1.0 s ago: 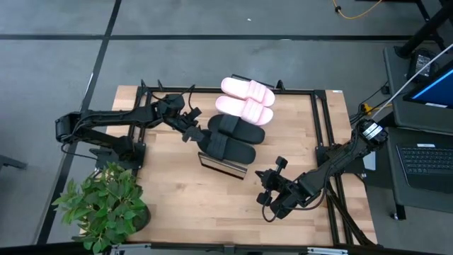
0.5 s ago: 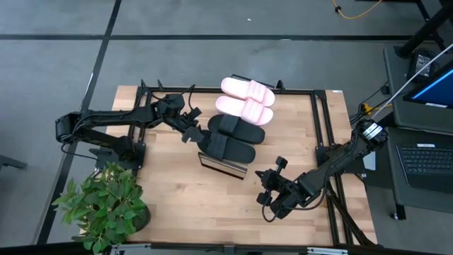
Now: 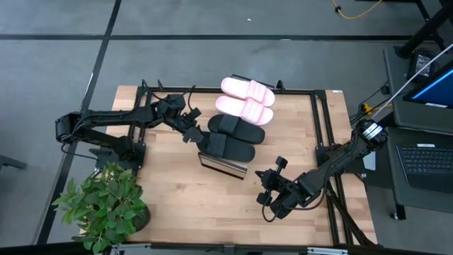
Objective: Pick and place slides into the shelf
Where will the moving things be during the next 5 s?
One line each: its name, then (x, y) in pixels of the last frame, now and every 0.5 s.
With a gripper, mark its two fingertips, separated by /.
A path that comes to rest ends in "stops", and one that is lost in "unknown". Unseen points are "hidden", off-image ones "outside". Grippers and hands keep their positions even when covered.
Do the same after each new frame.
robot's left gripper: (210, 141)/(210, 143) (209, 142)/(209, 143) (207, 140)/(208, 141) (206, 137)/(206, 139) (200, 130)/(200, 132) (188, 118)/(187, 123) (180, 118)/(179, 120) (180, 120)/(180, 120) (180, 122)/(180, 122) (179, 130)/(179, 130) (181, 129)/(181, 129)
robot's right gripper: (256, 172)/(256, 172) (256, 173)/(256, 173) (256, 173)/(256, 173) (256, 173)/(256, 173) (256, 173)/(256, 173) (251, 173)/(251, 173) (247, 162)/(247, 161) (255, 147)/(255, 147) (269, 153)/(269, 152) (280, 153)/(280, 153) (278, 158)/(278, 158)

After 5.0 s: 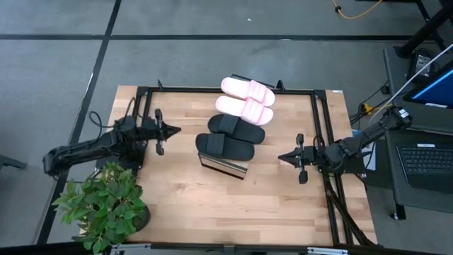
robot's left gripper: (181, 129)/(181, 129) (183, 136)/(183, 136) (183, 140)/(183, 140) (180, 140)/(180, 140) (180, 149)/(180, 149) stops
robot's right gripper: (278, 158)/(278, 158) (278, 160)/(278, 160) (278, 160)/(278, 160) (278, 162)/(278, 162) (278, 163)/(278, 162) (279, 163)/(278, 162) (279, 162)/(279, 161) (284, 160)/(283, 160) (286, 153)/(286, 152) (285, 143)/(285, 143) (284, 143)/(284, 143)

